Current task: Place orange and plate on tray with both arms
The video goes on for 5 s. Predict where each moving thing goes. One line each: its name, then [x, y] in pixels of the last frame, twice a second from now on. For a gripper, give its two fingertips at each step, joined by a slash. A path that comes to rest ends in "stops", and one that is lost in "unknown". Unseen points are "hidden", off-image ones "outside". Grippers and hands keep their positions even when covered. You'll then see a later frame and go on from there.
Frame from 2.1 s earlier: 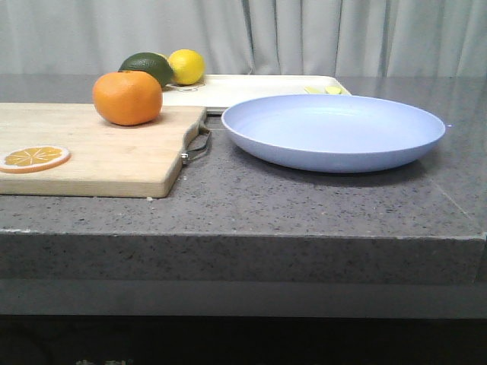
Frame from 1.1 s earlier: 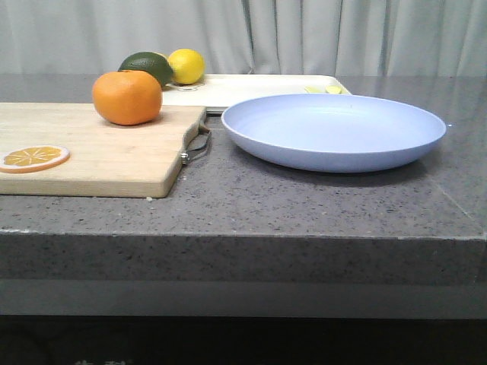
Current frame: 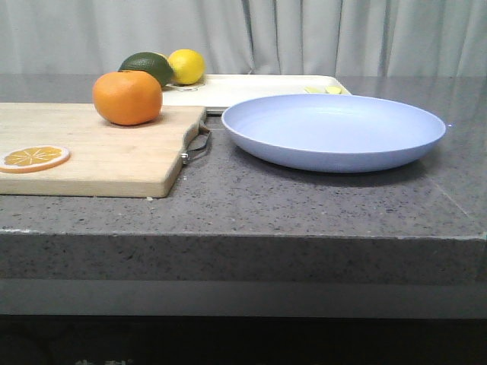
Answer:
whole orange: [127, 97] [127, 97] [127, 97] [127, 97] [127, 97] [127, 98] [130, 93] [186, 52] [287, 54] [307, 96] [311, 110]
robot's left gripper: outside outside outside outside [118, 27]/[170, 28] [136, 83]/[182, 89] [136, 84]/[175, 89] [188, 9]/[229, 10] [301, 22]/[349, 24] [325, 73]/[372, 81] [326, 74]/[383, 81]

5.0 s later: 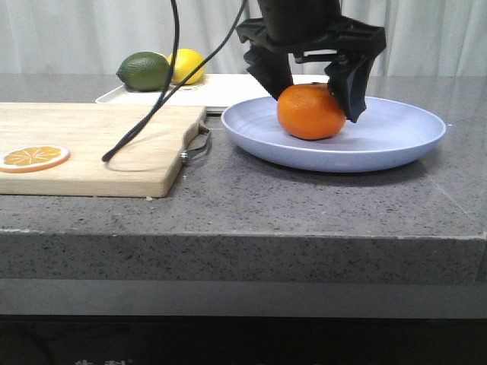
whole orange: [311, 111] [312, 111] [312, 111] [313, 111] [313, 111] [313, 111] [313, 111] [309, 111] [305, 112] [300, 111] [281, 92]
light blue plate: [333, 132] [333, 132] [333, 132] [333, 132] [333, 132] [333, 132] [333, 132] [330, 133] [328, 133] [326, 130] [325, 107]
robot's left gripper: [326, 74]/[382, 80] outside outside outside stops
robot's right gripper: outside outside outside outside outside outside [438, 56]/[475, 69] [409, 105]/[442, 116] [414, 132]/[429, 136] [412, 127]/[419, 130] [431, 96]/[436, 98]

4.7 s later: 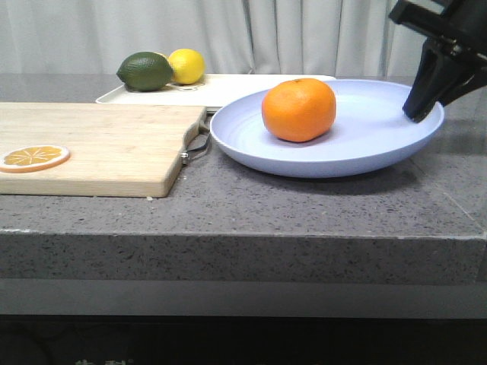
whole orange: [298, 110] [269, 79] [237, 59] [206, 38] [203, 46] [212, 58] [221, 67] [218, 73] [215, 76] stops
light blue plate: [326, 128] [324, 93] [286, 73] [248, 53] [241, 59] [248, 69] [258, 76] [259, 82] [259, 87] stops
robot's right gripper: [416, 115]/[421, 117] [419, 73]/[424, 76] [366, 13]/[371, 17] [315, 39]/[319, 42] [307, 76]/[310, 78] [307, 71]/[310, 74] [320, 79]/[324, 82] [312, 68]/[333, 84] outside outside outside

